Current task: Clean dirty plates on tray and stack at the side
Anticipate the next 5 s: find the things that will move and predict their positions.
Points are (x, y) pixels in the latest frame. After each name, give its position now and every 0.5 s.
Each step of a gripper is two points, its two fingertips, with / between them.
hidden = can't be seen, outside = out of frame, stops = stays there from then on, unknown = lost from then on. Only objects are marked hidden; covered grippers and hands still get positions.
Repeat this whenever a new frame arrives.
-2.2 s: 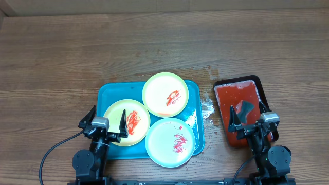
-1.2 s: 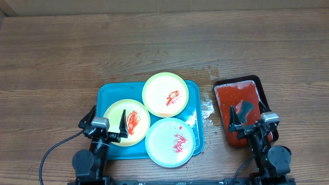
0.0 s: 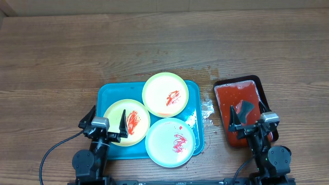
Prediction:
robot's right gripper: (232, 107)/(259, 102) (232, 107)/(259, 102) (232, 107)/(259, 102) (232, 107)/(259, 102) (232, 107)/(259, 102) (232, 107)/(259, 102) (232, 107)/(259, 102) (231, 110)/(257, 106) (228, 94)/(256, 89) (213, 92)/(236, 94) (210, 100)/(233, 106)

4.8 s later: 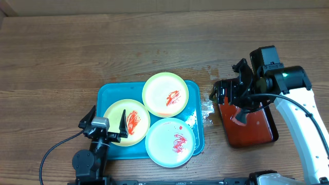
robot's left gripper: (96, 107)/(124, 111) (98, 108)/(124, 111) (89, 98)/(117, 98) (95, 97)/(120, 94) (106, 102)/(128, 97) (109, 104)/(131, 98) stops
robot's right gripper: (211, 99)/(234, 103) (210, 98)/(232, 103) (209, 95)/(232, 100) (214, 98)/(238, 105) (231, 96)/(257, 110) (230, 91)/(255, 105) (229, 101)/(251, 116) (236, 99)/(250, 110) (244, 110)/(254, 118) (244, 107)/(251, 113) (242, 114)/(243, 115)

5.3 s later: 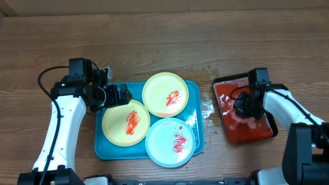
yellow plate with red smear: (126, 122) (126, 122) (126, 122) (126, 122) (126, 122) (126, 122) (126, 122) (126, 122) (126, 122) (128, 119) (129, 116)
robot's left gripper: (110, 102)/(131, 96) (111, 99)/(129, 94) (118, 96)/(118, 96) (118, 96)/(118, 96) (118, 96)/(118, 96) (113, 99)/(114, 99) (99, 119)/(111, 114) (102, 123)/(107, 120) (101, 124)/(109, 120) (104, 122)/(106, 121) (103, 120)/(104, 119)
robot's right gripper: (242, 109)/(242, 109) (240, 92)/(240, 92) (248, 94)/(248, 94) (260, 73)/(260, 73) (275, 69)/(275, 69) (276, 70)/(277, 70) (274, 72)/(274, 72) (273, 77)/(273, 77) (273, 77)/(273, 77) (273, 77)/(273, 77) (269, 77)/(269, 77)

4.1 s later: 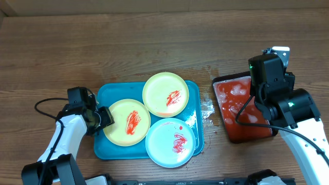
yellow plate with red smear: (126, 122) (128, 119) (130, 115) (131, 112) (132, 112) (135, 113) stops
yellow plate with red smear: (166, 95) (168, 94) (171, 93) (174, 92) (174, 92) (177, 92) (178, 91) stops
pink and dark green sponge: hidden hidden hidden hidden hidden (195, 71) (155, 99) (133, 116) (134, 122) (140, 116) hidden
robot's left gripper: (100, 125)/(112, 118) (105, 121)/(105, 121) (104, 119)/(104, 119) (109, 117)/(109, 117) (110, 117)/(110, 117) (114, 116)/(114, 115) stops
robot's right gripper: (273, 77)/(273, 77) (273, 77)/(273, 77) (268, 77)/(268, 77) (255, 85)/(255, 85) (251, 87)/(251, 87) (199, 70)/(199, 70) (154, 99)/(154, 99) (132, 117)/(132, 117) (134, 126)/(134, 126) (143, 116)/(143, 116) (138, 115)/(138, 115)

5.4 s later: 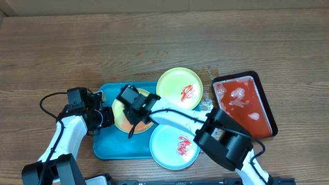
pink and dark green sponge: hidden hidden (142, 111) (133, 111) (142, 101) (148, 105) (138, 106) (128, 108) (127, 105) (140, 98) (143, 107)
robot's right gripper: (135, 111)/(135, 111) (149, 98)/(150, 98) (139, 118)/(139, 118) (132, 112)/(132, 112) (145, 100)/(145, 100) (150, 105)/(150, 105) (131, 121)/(131, 121) (125, 113)/(125, 113) (128, 99)/(128, 99) (142, 95)/(142, 95) (149, 102)/(149, 102)

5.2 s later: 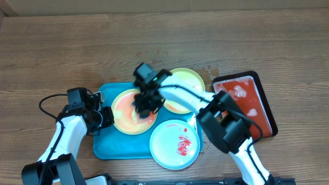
yellow plate with red smear: (134, 112) (134, 113) (134, 114) (131, 107) (130, 96) (131, 111) (131, 123) stops
pink and dark green sponge: (143, 112) (147, 105) (149, 95) (169, 83) (196, 70) (222, 60) (232, 61) (232, 73) (233, 85) (240, 100) (244, 122)
robot's left gripper: (112, 118)/(112, 118) (111, 119)/(111, 119) (111, 118)/(111, 118) (110, 115)/(110, 115) (102, 93)/(102, 93) (110, 97)/(110, 97) (104, 96)/(113, 95) (97, 108)/(121, 102) (92, 105)/(113, 98) (98, 103)/(115, 98) (104, 102)/(113, 99)
robot's right gripper: (142, 112)/(142, 112) (135, 122)/(135, 122) (148, 85)/(148, 85) (174, 82)/(174, 82) (196, 64)/(196, 64) (229, 54)/(229, 54) (232, 53)/(232, 53) (231, 53)/(232, 54) (237, 86)/(237, 86) (247, 97)/(247, 97) (248, 117)/(248, 117)

